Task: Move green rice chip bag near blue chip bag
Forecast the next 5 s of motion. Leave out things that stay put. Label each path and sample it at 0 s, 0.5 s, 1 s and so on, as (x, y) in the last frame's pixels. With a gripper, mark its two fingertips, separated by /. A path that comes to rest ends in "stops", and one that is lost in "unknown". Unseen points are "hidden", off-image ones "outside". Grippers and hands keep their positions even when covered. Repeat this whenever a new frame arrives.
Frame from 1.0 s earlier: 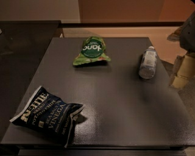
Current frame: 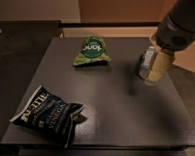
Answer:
robot gripper with tan fingers: (148, 83)/(153, 38) (132, 75)/(145, 40) (117, 66)/(136, 37) (107, 60)/(132, 36) (97, 56)/(129, 37) (90, 55)/(124, 39) (83, 53)/(118, 40) (82, 54)/(117, 41) (79, 56)/(114, 42) (77, 55)/(113, 43) (77, 54)/(112, 45)

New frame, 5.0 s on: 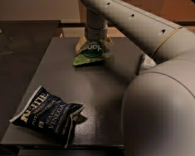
green rice chip bag: (92, 52) (94, 52) (96, 52) (96, 51) (93, 48) (91, 48) (87, 49) (82, 59) (79, 67) (75, 74) (75, 77)
robot gripper with tan fingers: (77, 54)/(112, 45) (81, 54)/(109, 48) (86, 54)/(106, 49) (88, 52)/(103, 47) (86, 49)/(101, 44) (84, 49)/(99, 43) (81, 50)/(97, 44) (76, 60)/(94, 52) (72, 68)/(91, 59) (68, 75)/(87, 66) (67, 78)/(85, 68)

